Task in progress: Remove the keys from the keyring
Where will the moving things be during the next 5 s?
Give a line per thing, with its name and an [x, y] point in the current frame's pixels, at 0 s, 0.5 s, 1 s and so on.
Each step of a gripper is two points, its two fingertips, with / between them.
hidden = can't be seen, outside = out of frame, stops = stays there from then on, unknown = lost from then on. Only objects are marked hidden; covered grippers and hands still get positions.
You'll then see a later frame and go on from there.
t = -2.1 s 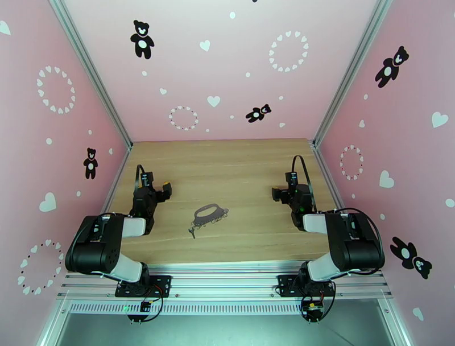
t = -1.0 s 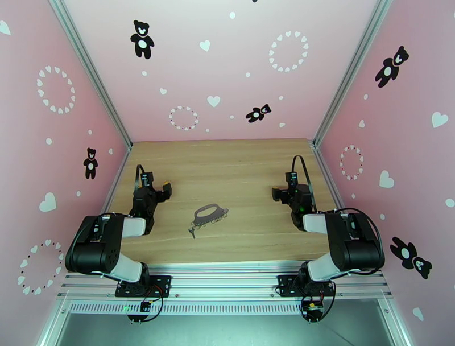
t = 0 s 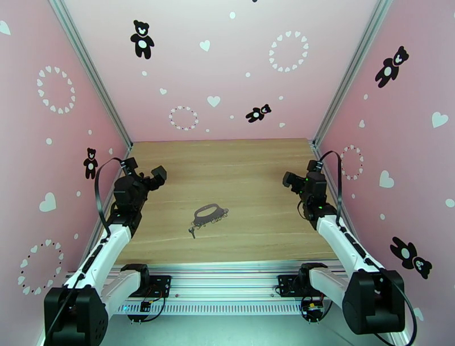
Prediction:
metal keyring holder plate: [210, 215] [210, 215] [210, 215] [210, 215] [210, 215] [210, 215] [209, 215] [208, 212] [207, 208] [211, 197] [219, 194]
small silver key: [192, 233] [192, 233] [192, 233] [192, 233] [192, 233] [192, 233] [192, 233] [193, 231] [196, 226] [206, 210] [218, 209]
left gripper: [164, 177]/[166, 179] [189, 187]/[192, 190] [215, 197]/[219, 201] [222, 201]/[229, 207] [221, 205]/[229, 212] [222, 206]/[228, 212] [223, 208]/[225, 210] [220, 203]/[222, 206] [216, 198]/[218, 200] [212, 191]/[213, 193] [215, 186]/[216, 188]
right gripper: [284, 181]/[284, 184] [270, 190]/[270, 193] [257, 199]/[256, 202] [252, 203]/[251, 206] [251, 204]/[250, 208] [251, 204]/[250, 208] [250, 205]/[249, 208] [245, 206]/[244, 210] [241, 203]/[238, 210] [238, 192]/[228, 203] [227, 195]/[221, 207]

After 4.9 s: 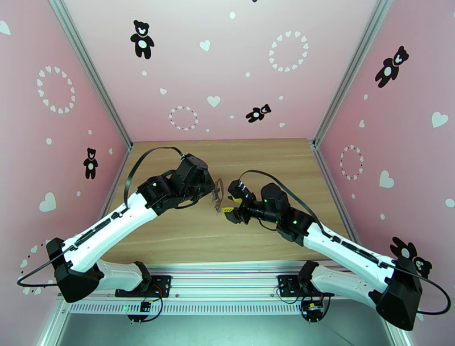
metal keyring holder plate: [218, 194] [220, 194] [221, 191] [221, 191] [222, 191] [222, 191] [223, 187] [230, 199] [227, 198] [238, 209] [236, 210]
small silver key: [218, 210] [218, 206] [215, 209] [216, 209] [217, 209] [215, 208] [220, 204] [236, 220] [225, 211] [234, 224] [230, 224]
left gripper: [214, 187]/[215, 189] [217, 184]/[218, 186] [220, 182]/[221, 184] [220, 182]/[221, 184] [220, 182]/[222, 184] [220, 182]/[222, 184] [217, 179]/[220, 183] [205, 172]/[213, 177] [195, 185]/[206, 191] [207, 192]/[217, 202] [218, 190]/[229, 202]
right gripper: [227, 197]/[221, 209] [225, 188]/[221, 198] [223, 187]/[221, 194] [222, 186]/[221, 191] [221, 185]/[221, 189] [221, 184]/[220, 186] [224, 180]/[223, 182] [227, 180]/[226, 182] [229, 187]/[228, 189] [233, 193]/[232, 195] [231, 193]/[231, 195]

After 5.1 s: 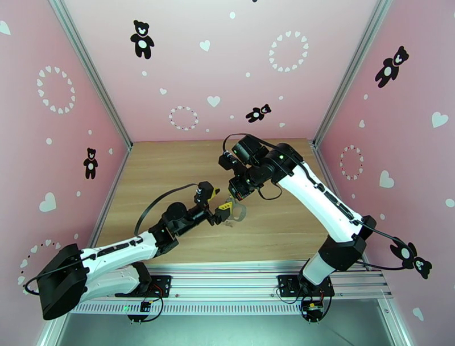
metal keyring holder plate: [236, 211] [235, 206] [232, 204] [230, 204] [229, 201] [230, 204] [226, 204] [228, 207] [230, 206] stops
small silver key: [229, 224] [229, 218] [227, 212] [232, 218] [223, 207] [222, 215] [225, 214] [231, 222] [228, 218] [225, 214] [228, 222]
left gripper: [220, 189]/[232, 202] [220, 187]/[231, 198] [218, 187]/[227, 194] [217, 187]/[222, 192] [217, 192]/[224, 199] [220, 191]/[229, 202] [220, 188]/[230, 199] [219, 186]/[228, 196] [220, 187]/[229, 197] [221, 188]/[230, 197] [224, 190]/[228, 194]

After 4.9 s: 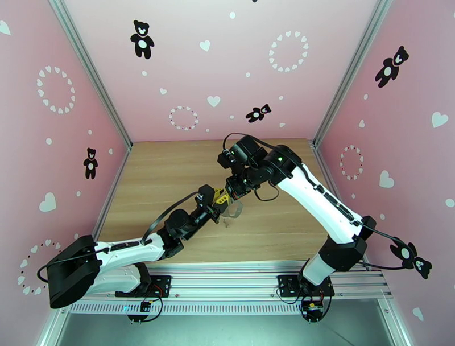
small silver key: [226, 224] [234, 218] [222, 215] [230, 224] [232, 224] [231, 222] [230, 220] [233, 218] [237, 216] [227, 221] [218, 217]
left gripper: [223, 189]/[228, 194] [226, 192]/[228, 194] [227, 196]/[230, 199] [227, 195]/[228, 197] [230, 195]/[231, 198] [230, 194]/[231, 196] [231, 193]/[232, 195] [219, 196]/[223, 202] [205, 201]/[211, 211] [210, 196]/[218, 207] [215, 190]/[221, 201]
right gripper: [227, 191]/[227, 193] [228, 191]/[228, 194] [232, 187]/[235, 197] [237, 188]/[238, 197] [235, 189]/[234, 197] [234, 190]/[233, 195] [233, 191]/[232, 194] [232, 191]/[231, 193] [231, 189]/[230, 192] [230, 193]/[230, 195] [229, 197]/[228, 199]

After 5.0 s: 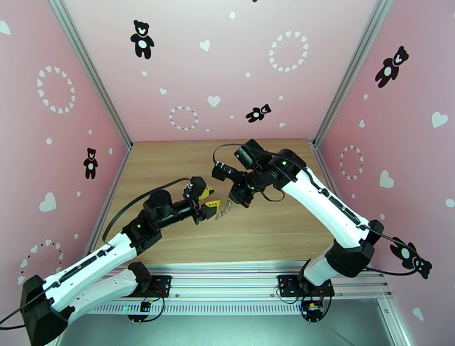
metal keyring holder plate: [225, 208] [234, 216] [232, 217] [230, 218] [234, 214] [235, 219] [232, 216] [232, 216] [231, 217] [234, 215] [234, 209]
small silver key: [218, 217] [237, 226] [232, 223] [226, 220] [231, 227] [237, 231] [231, 219] [230, 219] [229, 222] [234, 224] [233, 214]
left gripper: [215, 190]/[221, 201] [225, 195]/[228, 204] [227, 196]/[230, 204] [230, 197]/[231, 204] [231, 199]/[232, 205] [232, 198]/[232, 204] [233, 199]/[234, 204] [234, 200]/[234, 203] [234, 199]/[234, 201] [235, 197]/[235, 199] [236, 191]/[236, 193]
right gripper: [229, 197]/[228, 199] [233, 201]/[232, 203] [234, 201]/[233, 203] [234, 201]/[233, 204] [235, 200]/[234, 202] [235, 200]/[234, 202] [235, 201]/[234, 203] [235, 199]/[235, 203] [242, 193]/[240, 199] [241, 187]/[240, 195] [240, 186]/[239, 193]

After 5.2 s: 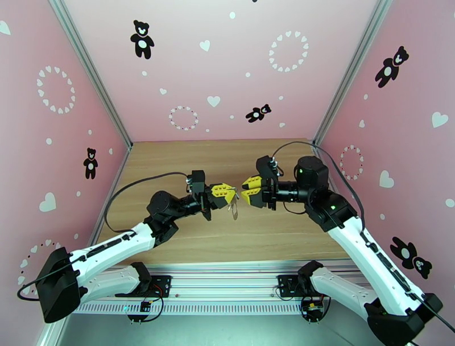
metal keyring holder plate: [233, 206] [235, 209] [236, 205] [235, 204] [235, 204] [237, 203] [241, 205] [239, 214] stops
small silver key: [230, 208] [234, 219] [233, 212] [232, 210] [228, 214] [234, 213] [240, 214] [235, 218] [236, 219] [238, 220] [237, 224]
left gripper: [235, 188]/[235, 190] [236, 187]/[236, 189] [237, 185]/[237, 188] [237, 184]/[237, 187] [237, 183]/[238, 186] [233, 183]/[235, 188] [220, 189]/[223, 196] [228, 193]/[230, 201] [235, 194]/[237, 202] stops
right gripper: [242, 186]/[241, 193] [240, 186]/[239, 193] [239, 181]/[238, 189] [237, 182]/[237, 187] [238, 181]/[238, 185] [240, 183]/[240, 185] [242, 192]/[241, 194] [241, 197]/[240, 199] stops

